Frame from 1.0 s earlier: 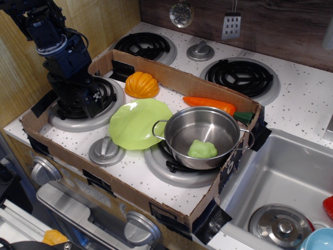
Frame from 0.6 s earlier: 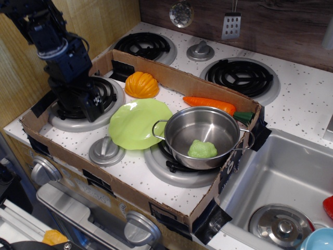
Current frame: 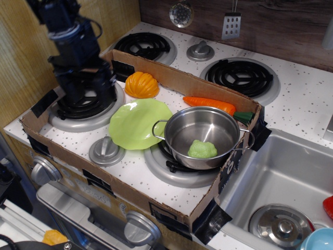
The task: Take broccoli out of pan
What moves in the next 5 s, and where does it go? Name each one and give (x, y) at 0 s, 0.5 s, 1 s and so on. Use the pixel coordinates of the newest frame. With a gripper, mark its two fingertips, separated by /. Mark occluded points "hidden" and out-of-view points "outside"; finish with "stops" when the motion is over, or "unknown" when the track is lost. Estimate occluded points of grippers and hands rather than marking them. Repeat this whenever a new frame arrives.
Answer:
green toy broccoli: (202, 150) (202, 150) (202, 150) (202, 150) (202, 150) (203, 150) (209, 152) (212, 135) (194, 108) (151, 80) (162, 82)
black robot gripper: (74, 102)/(107, 106) (111, 96)/(153, 95) (155, 114)/(198, 111) (164, 132)/(206, 126) (180, 143)/(223, 136) (183, 153)/(227, 145) (194, 159)/(227, 154) (197, 142)/(230, 137) (178, 116)/(213, 109) (139, 85)/(169, 84) (151, 85)/(177, 87)

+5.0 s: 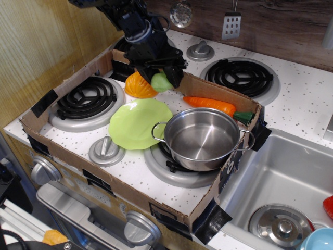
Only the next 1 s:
green toy broccoli: (162, 82) (168, 93) (170, 95)
black robot gripper: (151, 85)/(177, 87) (153, 86)/(181, 87) (165, 65)/(199, 66)

